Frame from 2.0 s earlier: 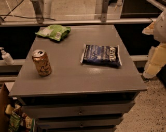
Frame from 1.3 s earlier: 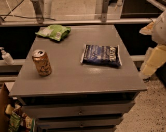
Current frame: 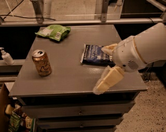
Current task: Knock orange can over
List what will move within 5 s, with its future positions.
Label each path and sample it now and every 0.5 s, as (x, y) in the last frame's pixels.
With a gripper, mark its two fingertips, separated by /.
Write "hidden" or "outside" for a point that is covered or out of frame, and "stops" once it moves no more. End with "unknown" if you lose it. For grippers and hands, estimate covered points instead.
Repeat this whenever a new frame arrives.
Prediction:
robot gripper: (96, 92)/(102, 49) (86, 97)/(94, 54) (82, 100)/(91, 57) (78, 99)/(89, 58) (68, 92)/(84, 55) (59, 85)/(77, 52) (48, 78)/(68, 48) (40, 75)/(61, 47) (34, 76)/(55, 48) (33, 70)/(46, 54) (33, 67)/(42, 56)

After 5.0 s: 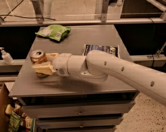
orange soda can: (40, 63) (44, 61) (49, 60) (56, 59) (58, 55) (60, 55) (65, 57) (69, 63) (69, 66) (67, 69) (66, 70)
robot gripper: (33, 67)/(42, 56) (37, 65)/(45, 54) (42, 64)/(49, 53) (49, 64)/(54, 52) (51, 61)/(56, 51) (55, 61)/(58, 51) (62, 64)/(64, 53) (67, 71)/(68, 59) (67, 75)/(68, 63) (66, 78)/(67, 64) (66, 82)/(69, 63)

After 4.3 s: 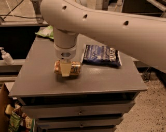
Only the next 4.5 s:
orange soda can: (67, 68) (66, 70) (65, 71) stops
robot gripper: (66, 76)/(67, 65) (66, 80)/(68, 64) (66, 84)/(70, 63) (69, 90)/(75, 63) (76, 97)/(86, 67) (84, 105)/(98, 71) (87, 111)/(104, 74) (88, 114)/(105, 76) stops

